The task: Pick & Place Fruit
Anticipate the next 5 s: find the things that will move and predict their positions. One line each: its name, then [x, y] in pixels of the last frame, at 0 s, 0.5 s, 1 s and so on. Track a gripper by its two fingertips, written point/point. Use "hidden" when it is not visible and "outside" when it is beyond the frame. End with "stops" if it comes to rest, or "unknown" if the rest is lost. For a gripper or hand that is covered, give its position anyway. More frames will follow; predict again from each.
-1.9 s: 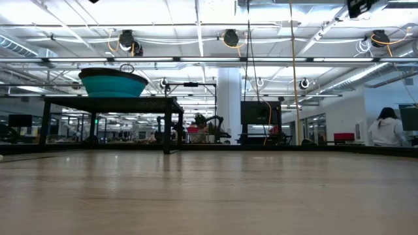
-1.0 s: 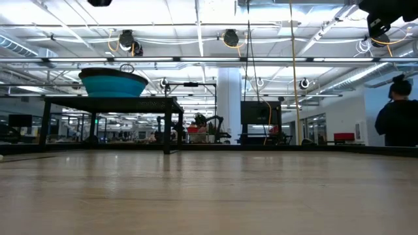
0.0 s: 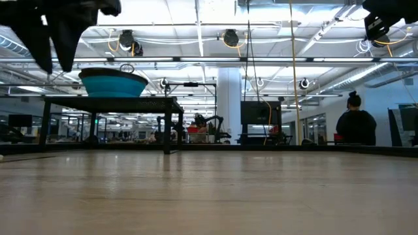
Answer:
knife with cream handle: [17, 159] [17, 159] [17, 159] [18, 159] [31, 148] [100, 77] hidden hidden hidden hidden [176, 10]
robot's left gripper: [45, 74]/[61, 73] outside outside outside outside [107, 87]/[111, 81] outside outside outside outside [176, 15]/[179, 9]

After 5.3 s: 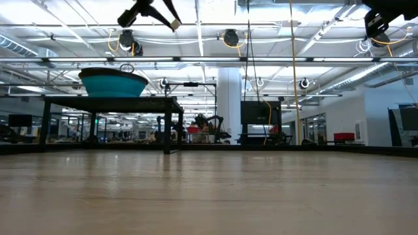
knife with cream handle: [176, 24] [170, 54] [166, 76] [165, 87] [163, 91] [160, 94] [156, 95] stops
robot's left gripper: [176, 28]/[180, 23] [171, 56]/[176, 54] [165, 79]/[170, 78] [162, 88]/[167, 87] [161, 95]/[166, 95] [160, 96]/[165, 95] [159, 101]/[164, 101] [159, 101]/[164, 101] [156, 101]/[167, 101] [156, 97]/[169, 96] [154, 79]/[166, 76]

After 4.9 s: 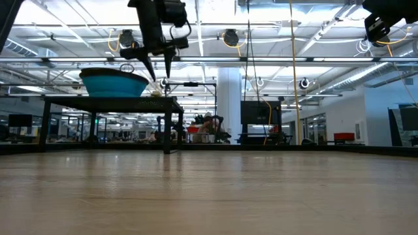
robot's left gripper: [154, 82]/[167, 80] [146, 52]/[158, 47] [160, 14]/[167, 6] outside outside outside outside outside [82, 5]/[82, 5] [91, 25]/[91, 24] [95, 42]/[95, 41]
robot's right gripper: [364, 8]/[364, 8] [364, 8]/[364, 8] [364, 8]/[364, 8] [363, 8]/[363, 8] [363, 8]/[363, 8] [363, 8]/[363, 8] [363, 8]/[363, 8] [346, 19]/[346, 19] [344, 34]/[344, 34] [338, 43]/[338, 43] [336, 57]/[336, 57]

